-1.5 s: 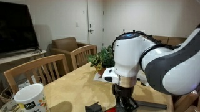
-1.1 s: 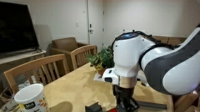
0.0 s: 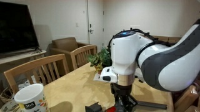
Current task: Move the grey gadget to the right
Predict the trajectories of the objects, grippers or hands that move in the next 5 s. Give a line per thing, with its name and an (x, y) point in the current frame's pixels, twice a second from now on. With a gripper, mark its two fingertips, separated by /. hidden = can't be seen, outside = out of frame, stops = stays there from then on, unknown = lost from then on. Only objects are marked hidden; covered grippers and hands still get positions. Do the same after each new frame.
grey and red handheld vacuum: (109, 110) (109, 111) (109, 111) (108, 110) (107, 110) (105, 110) (104, 110) (103, 111) (100, 111) (95, 111) (95, 111)
gripper: (117, 102)/outside (117, 104)/outside (117, 104)/outside (116, 103)/outside (115, 102)/outside (113, 102)/(121, 111) (111, 102)/(120, 111) (112, 103)/outside (109, 104)/outside (105, 105)/outside (106, 106)/outside

